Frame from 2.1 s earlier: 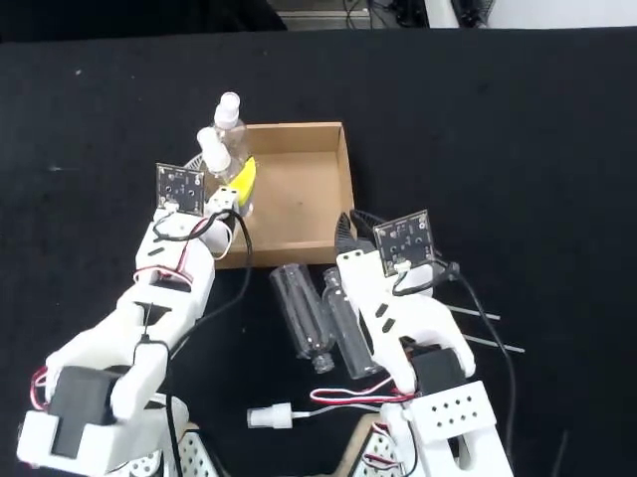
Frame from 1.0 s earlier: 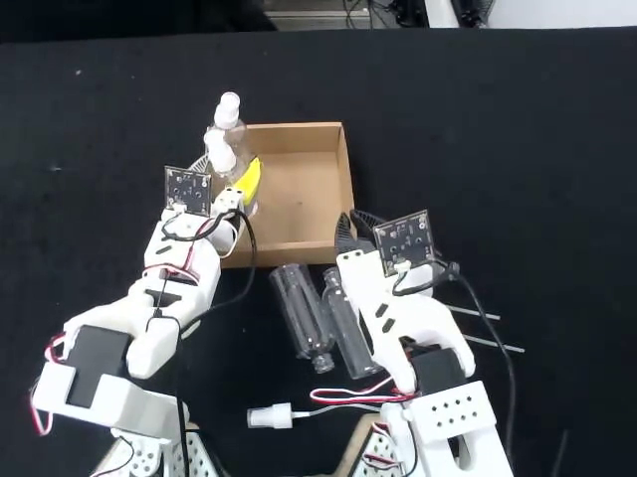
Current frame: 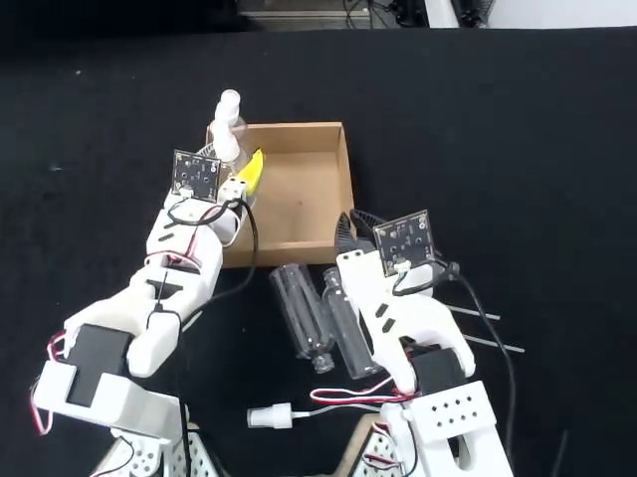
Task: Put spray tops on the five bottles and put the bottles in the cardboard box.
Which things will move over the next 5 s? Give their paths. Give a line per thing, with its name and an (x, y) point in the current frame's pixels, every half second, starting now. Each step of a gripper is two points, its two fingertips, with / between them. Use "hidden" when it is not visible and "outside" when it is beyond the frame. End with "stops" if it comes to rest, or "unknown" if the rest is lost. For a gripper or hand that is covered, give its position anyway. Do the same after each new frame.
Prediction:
left gripper: (215, 143)/(261, 148) (211, 145)/(257, 151) (208, 148)/(253, 153) (208, 152)/(260, 162) (209, 153)/(271, 166) (204, 156)/(269, 169) (193, 184)/(261, 193) (192, 209)/(246, 216) (200, 217)/(225, 221) (206, 216)/(225, 219) (214, 222)/(233, 226)

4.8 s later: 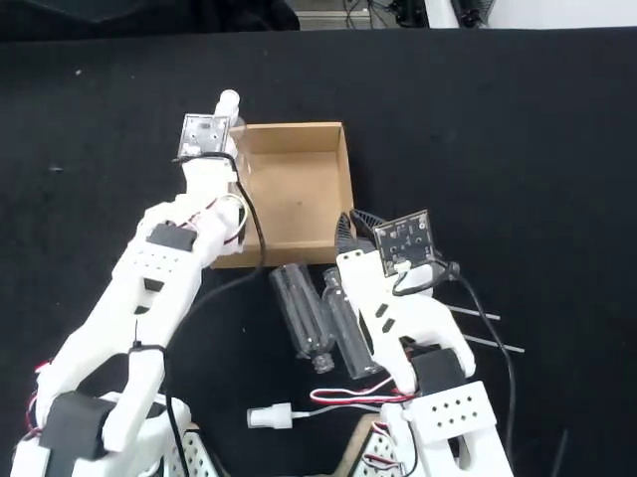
clear plastic bottle: (304, 315) (304, 315) (304, 315) (304, 315) (304, 315) (304, 315) (304, 315) (303, 315) (303, 316) (294, 318) (279, 322)
left gripper: (212, 224)/(231, 228) (218, 221)/(235, 225) (210, 217)/(228, 221) (211, 230)/(238, 240) (249, 261)/(287, 279) (272, 256)/(310, 275) (281, 272)/(317, 289) (289, 276)/(325, 295) (297, 280)/(332, 300) (290, 283)/(323, 303) (272, 286)/(305, 304)
right gripper: (343, 213)/(352, 211) (343, 213)/(352, 211) (343, 213)/(352, 211) (349, 211)/(358, 209) (373, 206)/(382, 204) (403, 190)/(413, 189) stops

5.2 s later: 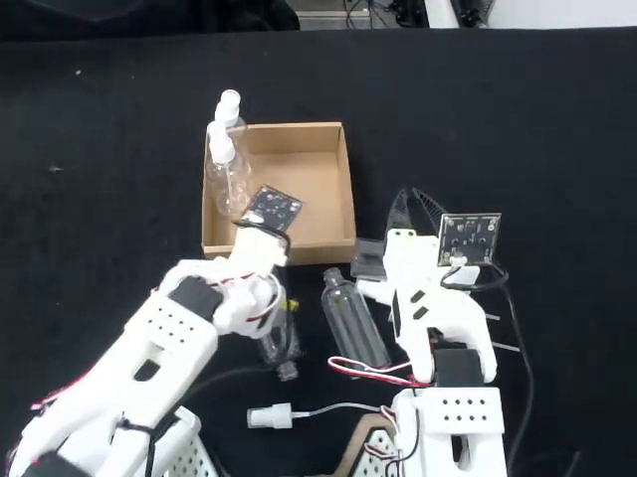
clear plastic bottle: (273, 323) (250, 320) (248, 322) (246, 325) (246, 327) (245, 328) (242, 330) (226, 348) (225, 340) (162, 344) (102, 331)
left gripper: (265, 287)/(298, 305) (233, 285)/(263, 297) (223, 294)/(250, 316) (219, 295)/(242, 339) (228, 303)/(239, 371) (244, 308)/(249, 371) (246, 313)/(249, 363) (229, 328)/(231, 384) (210, 323)/(233, 362) (147, 333)/(173, 373) (80, 328)/(117, 354)
right gripper: (403, 190)/(413, 189) (397, 189)/(406, 188) (397, 189)/(406, 188) (397, 189)/(406, 188) (397, 189)/(406, 188) (401, 189)/(410, 188) (411, 188)/(420, 188) (423, 188)/(432, 188) (423, 188)/(432, 188) (420, 188)/(430, 188) (416, 189)/(426, 189)

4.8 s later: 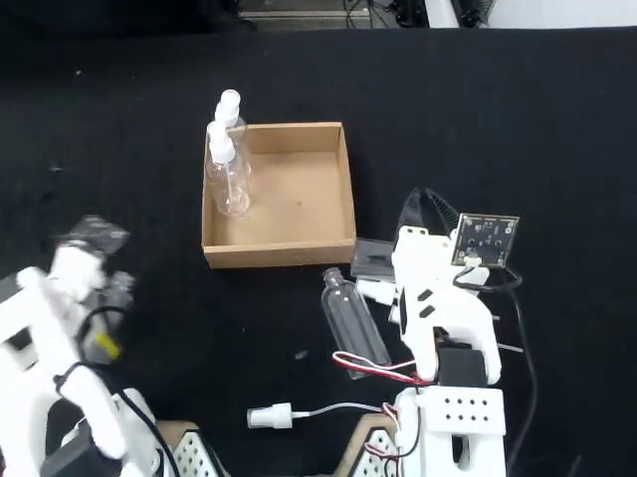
clear plastic bottle: (104, 327) (99, 337) (100, 339) (100, 339) (96, 338) (83, 330) (67, 320) (52, 310) (83, 287) (96, 292) (80, 295)
left gripper: (83, 328)/(119, 355) (77, 329)/(112, 354) (90, 309)/(131, 333) (97, 301)/(142, 326) (103, 305)/(149, 333) (85, 293)/(131, 314) (62, 277)/(107, 289) (38, 260)/(83, 263) (55, 265)/(96, 239) (65, 270)/(105, 239) (44, 279)/(78, 243)
right gripper: (416, 189)/(426, 189) (416, 189)/(426, 189) (416, 189)/(426, 189) (412, 189)/(422, 189) (406, 189)/(415, 188) (404, 189)/(414, 188) (404, 189)/(414, 188) (404, 189)/(414, 188) (369, 208)/(379, 205) (311, 308)/(322, 297) (283, 378)/(288, 359)

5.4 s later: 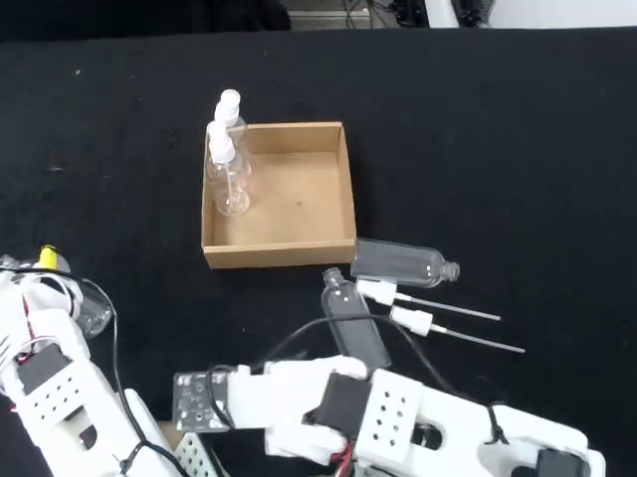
clear plastic bottle: (62, 296) (50, 300) (42, 302) (44, 297) (57, 272) (70, 247) (93, 226) (123, 216) (136, 214) (155, 218) (194, 223)
white spray top with tube: hidden hidden hidden hidden hidden hidden (347, 146) (347, 144) (347, 144) (335, 132) (302, 100)
left gripper: (20, 286)/(49, 246) (6, 293)/(28, 253) (0, 296)/(14, 255) (2, 291)/(17, 251) (14, 261)/(40, 226) (25, 231)/(63, 202) (49, 206)/(96, 183) (85, 190)/(137, 175) (106, 183)/(159, 176) (129, 185)/(183, 183) (173, 186)/(226, 191)
right gripper: (267, 422)/(267, 397) (265, 427)/(267, 401) (265, 422)/(266, 402) (265, 390)/(270, 368) (285, 291)/(305, 267) (305, 192)/(339, 166) (318, 129)/(362, 103) (318, 123)/(365, 100) (318, 123)/(365, 100) (306, 111)/(352, 89) (274, 79)/(318, 59)

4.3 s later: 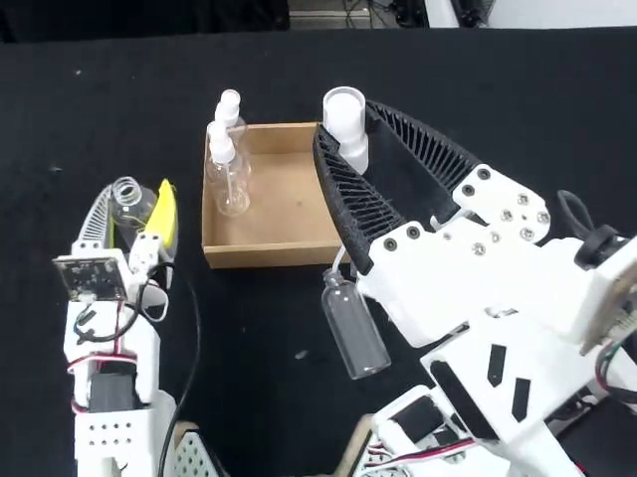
clear plastic bottle: (139, 217) (179, 221) (210, 224) stops
white spray top with tube: (347, 144) (315, 113) (282, 88) (244, 92) (206, 97) (191, 98) (192, 91) (190, 97) (187, 106) (189, 121) (195, 146)
left gripper: (111, 185)/(165, 180) (155, 186)/(209, 188) (190, 187)/(244, 195) (191, 186)/(244, 194) (191, 185)/(245, 194) (191, 185)/(245, 194) (191, 185)/(245, 194) (191, 185)/(245, 194) (190, 186)/(245, 194) (188, 188)/(245, 194) (186, 190)/(246, 194)
right gripper: (318, 123)/(365, 100) (287, 92)/(332, 71) (254, 68)/(297, 49) (216, 76)/(257, 55) (179, 84)/(218, 61) (164, 85)/(199, 63) (165, 77)/(201, 55) (163, 84)/(197, 62) (161, 93)/(193, 73) (163, 110)/(193, 89) (170, 137)/(199, 116)

